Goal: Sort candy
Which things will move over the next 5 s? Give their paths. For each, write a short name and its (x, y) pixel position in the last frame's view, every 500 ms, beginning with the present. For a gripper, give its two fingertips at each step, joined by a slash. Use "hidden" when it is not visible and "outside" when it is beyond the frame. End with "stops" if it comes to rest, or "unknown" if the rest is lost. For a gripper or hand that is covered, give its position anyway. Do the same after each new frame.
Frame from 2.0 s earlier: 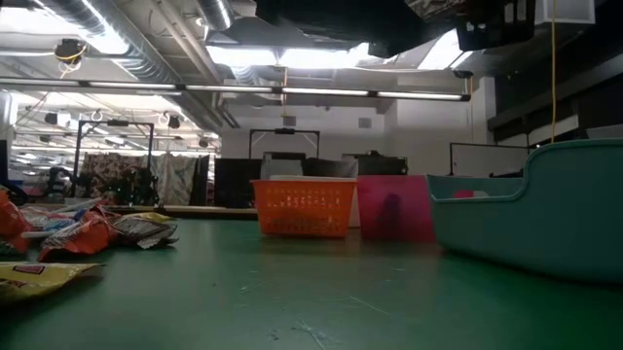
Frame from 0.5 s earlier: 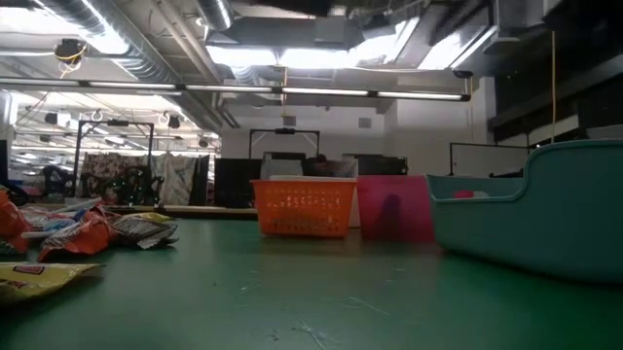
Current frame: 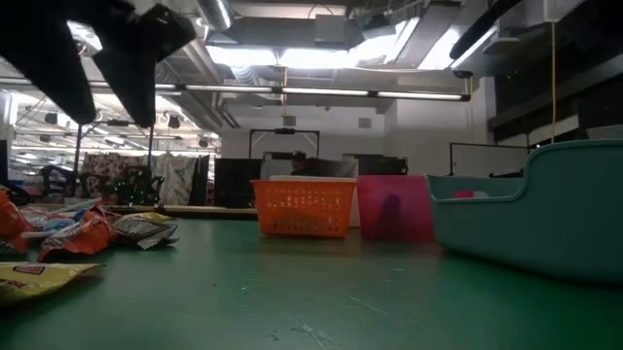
orange candy packet: (80, 236) (80, 236) (82, 235) (100, 228) (259, 134) (312, 154) (306, 220) stops
yellow candy packet: (35, 281) (35, 281) (35, 281) (35, 281) (35, 281) (35, 281) (35, 281) (35, 281) (35, 281) (35, 268) (25, 245)
robot's left gripper: (146, 128)/(91, 123) (131, 188)/(64, 186) (107, 232)/(64, 237) (106, 222)/(105, 222) (278, 122)/(278, 122) (314, 135)/(314, 135) (310, 120)/(307, 110) (117, 22)/outside outside outside outside
robot's right gripper: outside outside outside outside/(607, 20) outside outside outside outside outside outside outside

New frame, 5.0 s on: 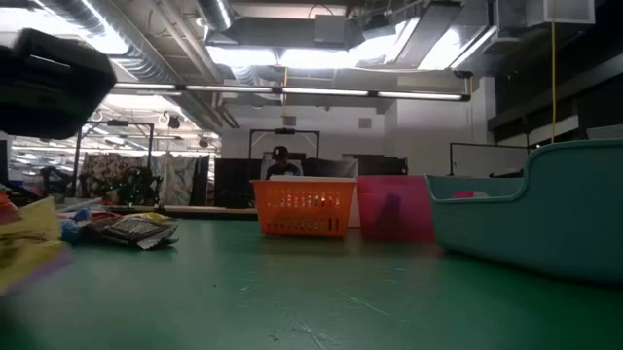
yellow candy packet: (25, 245) (175, 63) (295, 96) (298, 124) (301, 121) hidden hidden hidden hidden hidden hidden
yellow candy packet: (147, 219) (147, 219) (147, 219) (147, 219) (147, 219) (147, 219) (147, 219) (147, 219) (149, 220) (178, 203) (257, 149)
robot's left gripper: outside (165, 48)/(165, 48) (309, 86)/(309, 86) (301, 123)/(301, 123) (312, 120)/(312, 120) (286, 122)/(291, 122) (174, 163)/(176, 165) (144, 199)/(148, 202) (140, 223)/(143, 226) (185, 207)/(185, 207) (273, 136)/(273, 136)
robot's right gripper: outside outside (487, 33)/(469, 48) (439, 90)/(430, 100) (402, 88)/(399, 97) stops

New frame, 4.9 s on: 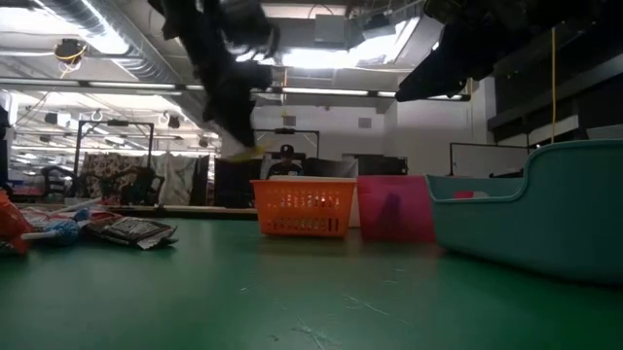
yellow candy packet: (247, 155) (294, 124) hidden hidden hidden hidden hidden hidden hidden hidden hidden
blue lollipop: (66, 210) (66, 210) (66, 210) (66, 210) (66, 210) (66, 210) (72, 209) (83, 206) (183, 148) (289, 74) (327, 35)
robot's left gripper: (253, 149)/(253, 149) (304, 115)/(304, 115) (309, 111)/(315, 107) (257, 114)/(262, 103) (144, 132)/(140, 118) (76, 195)/(64, 190) (96, 209)/(87, 207) (95, 207)/(95, 207) (196, 142)/(196, 142) (320, 39)/(320, 39) outside
robot's right gripper: (401, 90)/(398, 98) (401, 90)/(398, 98) (401, 90)/(398, 98) (402, 91)/(399, 100) (402, 91)/(398, 100) (402, 91)/(398, 99) (402, 91)/(398, 99) (402, 91)/(398, 99) (400, 88)/(397, 97) (373, 22)/(372, 41) outside/(352, 11)

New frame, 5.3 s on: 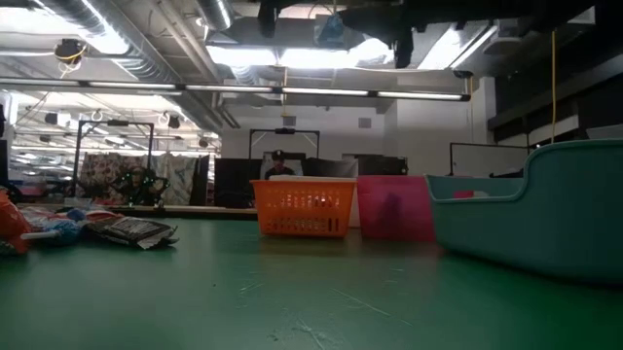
dark brown candy packet: (136, 231) (136, 231) (136, 231) (136, 231) (136, 231) (136, 231) (136, 231) (136, 231) (137, 231) (139, 229) (178, 208)
robot's left gripper: outside outside outside outside (334, 11)/outside (330, 27)/(334, 13) (267, 95)/(264, 82) (210, 141)/(199, 126) (148, 206)/(126, 199) (141, 246)/(115, 248) (139, 242)/(133, 243)
robot's right gripper: outside/(338, 18) (324, 2)/(325, 14) (324, 10)/(324, 10) (322, 24)/(322, 25) (356, 116)/(356, 116) (411, 166)/(412, 166) (411, 168)/(418, 167) (409, 169)/(420, 167) (407, 169)/(418, 168) (406, 170)/(416, 169) (389, 144)/(397, 151)

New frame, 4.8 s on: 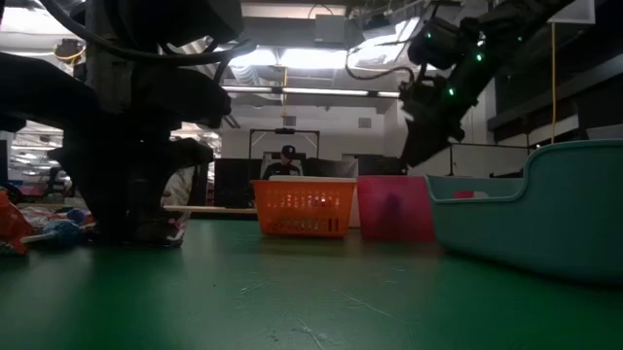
dark brown candy packet: (142, 228) (231, 177) (321, 125) (359, 98) (366, 92) (390, 86) (451, 86) (599, 109) hidden hidden hidden
robot's left gripper: (140, 246)/(121, 248) (218, 201)/(215, 201) (329, 137)/(330, 136) (367, 106)/(369, 104) (373, 97)/(375, 95) (373, 98)/(376, 95) (370, 100)/(378, 92) (362, 102)/(369, 94) (239, 108)/(229, 89) (72, 111)/(13, 82) (18, 171)/outside
robot's right gripper: (402, 165)/(412, 166) (373, 105)/(374, 121) (385, 72)/(377, 93) (376, 60)/(372, 80) (377, 60)/(374, 81) (376, 70)/(376, 72) (449, 55)/(447, 58) (621, 89)/(617, 95) outside outside/(612, 119) (616, 98)/(597, 123)

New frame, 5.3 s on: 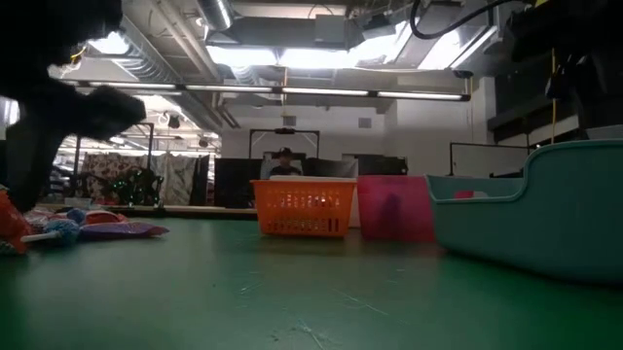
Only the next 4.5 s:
orange candy packet: (8, 223) (13, 214) (58, 208) (161, 209) (264, 210) (306, 210) stops
blue lollipop: (56, 232) (59, 234) (60, 234) (60, 234) (60, 234) (60, 234) (60, 234) (60, 234) (55, 235) (41, 238)
robot's left gripper: (10, 211)/outside (33, 248)/outside (10, 191)/outside (286, 117)/(285, 116) (329, 110)/(331, 108) (326, 98)/(327, 90) (190, 138)/(159, 124) (82, 174)/(15, 164) (75, 253)/(22, 257) (56, 254)/(55, 254)
robot's right gripper: (616, 98)/(597, 123) (616, 98)/(596, 123) (601, 92)/(583, 119) (542, 57)/(528, 93) (530, 47)/(516, 86) (529, 46)/(515, 85) (528, 45)/(514, 84) (527, 44)/(513, 84) stops

